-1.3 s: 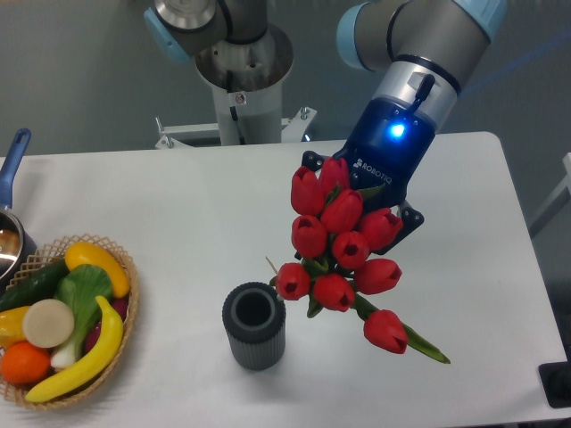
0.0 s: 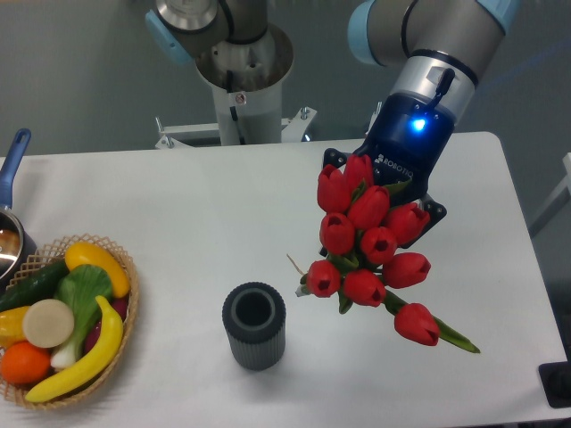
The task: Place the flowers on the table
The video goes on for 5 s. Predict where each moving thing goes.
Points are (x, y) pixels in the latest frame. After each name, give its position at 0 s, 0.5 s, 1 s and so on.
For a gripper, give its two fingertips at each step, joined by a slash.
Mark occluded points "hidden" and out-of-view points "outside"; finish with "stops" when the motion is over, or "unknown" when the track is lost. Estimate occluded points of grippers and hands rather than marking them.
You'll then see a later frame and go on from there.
red tulip bouquet: (372, 251) (384, 260) (408, 271) (418, 278) (401, 276) (395, 268) (379, 262) (363, 257) (354, 263) stops
dark gray ribbed vase: (254, 325) (254, 325) (254, 325) (254, 325) (254, 325) (250, 327) (239, 330) (227, 334) stops
gripper: (360, 273)/(323, 254) (362, 277)/(325, 258) (416, 282)/(380, 271) (431, 284)/(398, 277) (415, 272)/(388, 264) (419, 250)/(397, 243) (406, 241)/(385, 233) (378, 245)/(359, 236) (376, 254)/(347, 239) (400, 257)/(355, 237) (419, 254)/(367, 234)

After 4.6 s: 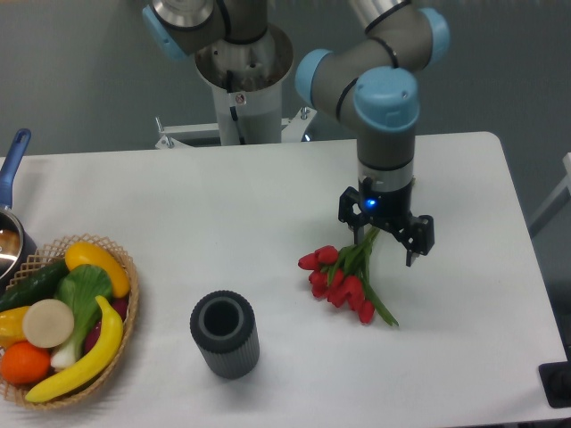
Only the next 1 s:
gripper: (411, 259)/(364, 239) (420, 251)/(368, 228) (431, 216)/(387, 186)

